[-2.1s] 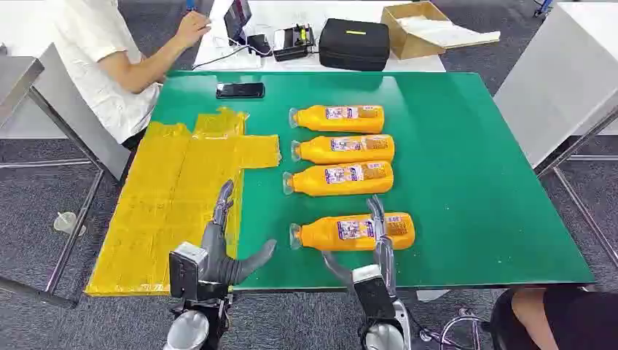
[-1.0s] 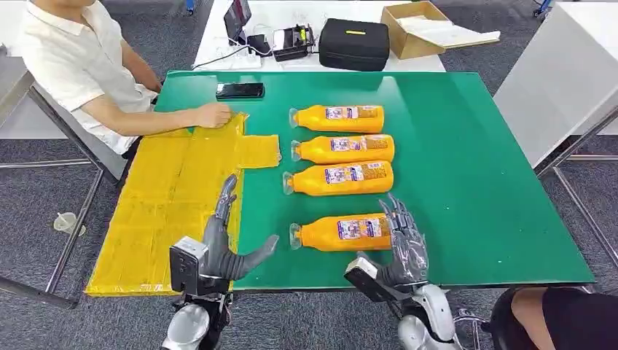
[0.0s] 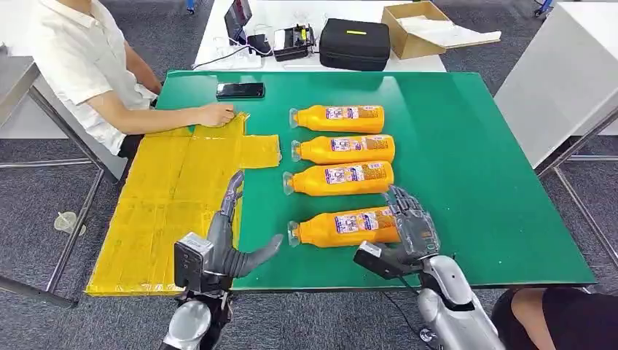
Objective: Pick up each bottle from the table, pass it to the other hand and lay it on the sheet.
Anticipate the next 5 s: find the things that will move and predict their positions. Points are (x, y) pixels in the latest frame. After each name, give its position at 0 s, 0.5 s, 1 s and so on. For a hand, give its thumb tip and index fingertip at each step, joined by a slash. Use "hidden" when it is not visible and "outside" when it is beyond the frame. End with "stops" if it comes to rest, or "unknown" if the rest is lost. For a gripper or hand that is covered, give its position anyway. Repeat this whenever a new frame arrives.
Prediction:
orange detergent bottle: (351, 227) (351, 228) (351, 226) (351, 222) (352, 217) (348, 211) (323, 184) (299, 192) (275, 200) (265, 203) (266, 203)
left robot hand: (282, 236)/(242, 171) (284, 236)/(244, 172) (285, 237)/(245, 172) (287, 237)/(247, 174) (289, 237)/(249, 175) (289, 238)/(251, 177) (289, 243)/(262, 185) (292, 239)/(263, 180) (295, 235)/(265, 175) (290, 220)/(262, 163) (287, 218)/(260, 167)
right robot hand: (375, 246)/(383, 193) (371, 245)/(375, 196) (369, 243)/(371, 196) (369, 238)/(368, 195) (374, 233)/(370, 198) (368, 230)/(366, 194) (336, 218)/(346, 171) (315, 230)/(324, 181) (295, 243)/(303, 190) (280, 244)/(289, 193) (274, 248)/(284, 186)
human hand: (231, 107)/(236, 113) (235, 105)/(240, 112) (242, 102)/(249, 109) (242, 102)/(249, 109) (242, 102)/(249, 109) (243, 103)/(251, 110) (246, 104)/(258, 114) stops

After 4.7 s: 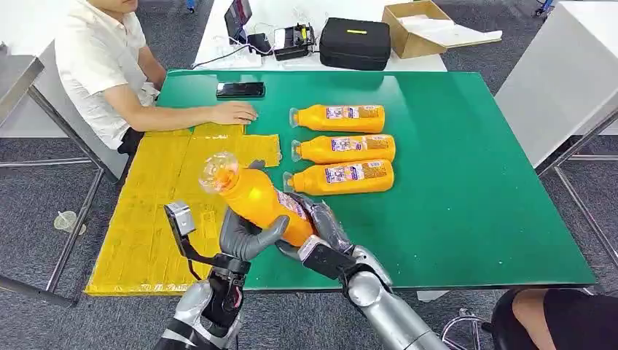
orange detergent bottle: (265, 203) (267, 203) (248, 193) (230, 186) (223, 197) (230, 214) stops
left robot hand: (287, 218)/(262, 161) (288, 219)/(259, 171) (269, 210)/(236, 167) (249, 205)/(221, 163) (244, 216)/(237, 173) (245, 230)/(248, 194) (243, 228)/(244, 194) (241, 226)/(242, 191) (244, 225)/(247, 187) (246, 224)/(251, 185) (251, 215)/(250, 170)
right robot hand: (277, 243)/(287, 193) (271, 252)/(282, 182) (322, 222)/(363, 165) (386, 188)/(469, 149) (422, 181)/(525, 156) (396, 190)/(481, 160) (390, 193)/(469, 163) (385, 196)/(461, 165) stops

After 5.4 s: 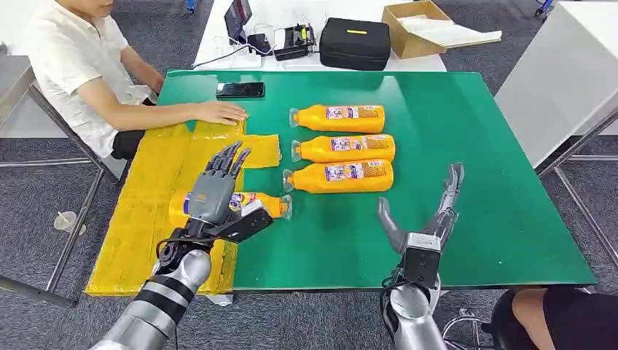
orange detergent bottle: (229, 209) (228, 217) (228, 215) (228, 213) (223, 192) (214, 156) (205, 121) stops
orange detergent bottle: (341, 178) (341, 178) (355, 192) (369, 205) (375, 210) (375, 209) (375, 208) (380, 209) (385, 211) (378, 211) (351, 210)
left robot hand: (257, 203)/(249, 149) (256, 206)/(245, 149) (257, 209)/(234, 149) (258, 212)/(222, 150) (257, 213)/(217, 150) (256, 213)/(216, 150) (255, 214)/(215, 151) (256, 213)/(218, 150) (258, 212)/(220, 150) (267, 223)/(233, 160) (288, 251)/(263, 187)
right robot hand: (381, 199)/(454, 165) (364, 207)/(421, 165) (367, 219)/(408, 175) (371, 230)/(395, 185) (374, 231)/(391, 186) (378, 224)/(391, 183) (382, 218)/(392, 179) (393, 222)/(402, 186) (404, 227)/(412, 193) (398, 234)/(406, 197) (366, 242)/(375, 197)
human hand: (236, 105)/(248, 115) (300, 160)/(296, 174) (315, 174)/(310, 188) (330, 189)/(324, 201) (310, 165)/(305, 177) (266, 115)/(265, 127) (222, 66)/(225, 76) (243, 77)/(246, 85) (264, 87)/(267, 94) (276, 93)/(280, 99) (276, 92)/(280, 98)

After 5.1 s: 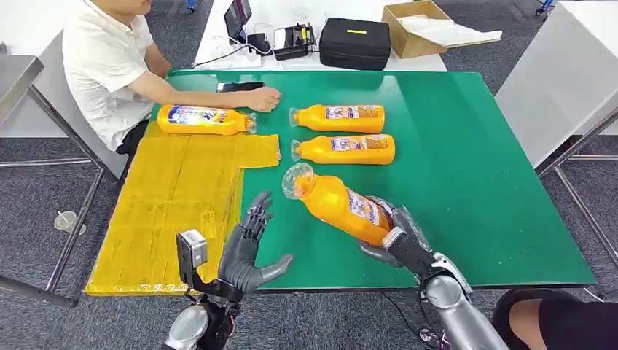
orange detergent bottle: (346, 210) (326, 214) (307, 219) (291, 221) (286, 216) (290, 218) (288, 219) (270, 214) (252, 209) (239, 206) (232, 207)
left robot hand: (292, 257)/(268, 192) (292, 248)/(272, 184) (292, 239)/(275, 176) (294, 231)/(277, 169) (303, 229)/(276, 170) (314, 235)/(281, 182) (307, 233)/(292, 185) (290, 229)/(275, 181) (274, 225)/(257, 176) (262, 222)/(249, 175) (259, 222)/(252, 179)
right robot hand: (360, 244)/(369, 197) (339, 247)/(349, 201) (319, 251)/(328, 206) (301, 255)/(311, 209) (295, 258)/(309, 210) (295, 262)/(311, 216) (295, 263)/(311, 219) (340, 241)/(373, 197) (385, 218)/(435, 175) (409, 204)/(469, 161) (401, 200)/(460, 156)

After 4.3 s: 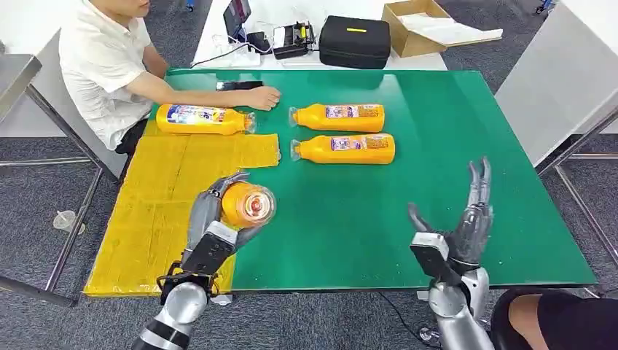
orange detergent bottle: (241, 206) (235, 207) (228, 207) (221, 208) (224, 203) (225, 208) (224, 208) (224, 208) (224, 208) (224, 208) (208, 178)
orange detergent bottle: (346, 149) (346, 149) (346, 149) (346, 149) (346, 149) (346, 149) (346, 149) (362, 180) (374, 203) (377, 207) (378, 207)
left robot hand: (264, 222)/(247, 174) (260, 222)/(251, 178) (257, 222)/(254, 181) (253, 221)/(258, 185) (255, 214)/(257, 182) (263, 205)/(260, 165) (289, 221)/(271, 157) (290, 225)/(253, 171) (294, 231)/(258, 180) (298, 237)/(265, 185) (300, 239)/(267, 187)
right robot hand: (411, 205)/(472, 162) (404, 202)/(464, 158) (397, 199)/(455, 153) (390, 195)/(447, 149) (387, 194)/(442, 150) (394, 194)/(452, 153) (380, 211)/(426, 169) (387, 217)/(424, 174) (388, 227)/(413, 178) (380, 231)/(400, 183) (377, 229)/(395, 181)
human hand: (276, 91)/(280, 97) (276, 91)/(280, 97) (276, 91)/(280, 97) (276, 91)/(280, 97) (276, 91)/(281, 97) (276, 91)/(281, 97) (293, 87)/(302, 99) (316, 167)/(320, 182) (316, 184)/(319, 204) (300, 184)/(302, 206) (250, 165)/(253, 184)

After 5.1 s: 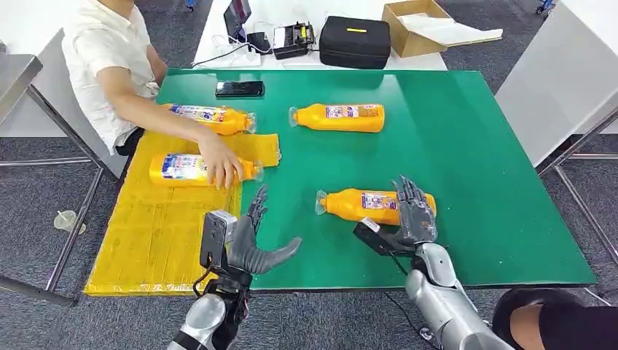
orange detergent bottle: (204, 170) (199, 160) (194, 149) (190, 147) stops
orange detergent bottle: (378, 207) (379, 201) (380, 195) (374, 185) (362, 177) (338, 180) (307, 186) (275, 191) (265, 192) stops
left robot hand: (300, 240)/(267, 188) (300, 242)/(268, 189) (300, 244)/(269, 190) (299, 242)/(267, 188) (297, 237)/(265, 186) (298, 235)/(266, 185) (298, 229)/(266, 180) (298, 223)/(266, 174) (291, 219)/(257, 167) (289, 208)/(251, 161) (286, 205)/(261, 174)
right robot hand: (377, 228)/(394, 181) (377, 221)/(392, 180) (378, 213)/(390, 179) (376, 207)/(387, 176) (367, 204)/(380, 172) (343, 210)/(355, 175) (315, 215)/(323, 177) (288, 220)/(292, 180) (282, 221)/(284, 179) (274, 224)/(280, 184) (276, 226)/(277, 181)
human hand: (238, 161)/(241, 179) (236, 145)/(240, 162) (233, 129)/(238, 145) (250, 114)/(252, 127) (277, 104)/(274, 111) (291, 105)/(288, 112) stops

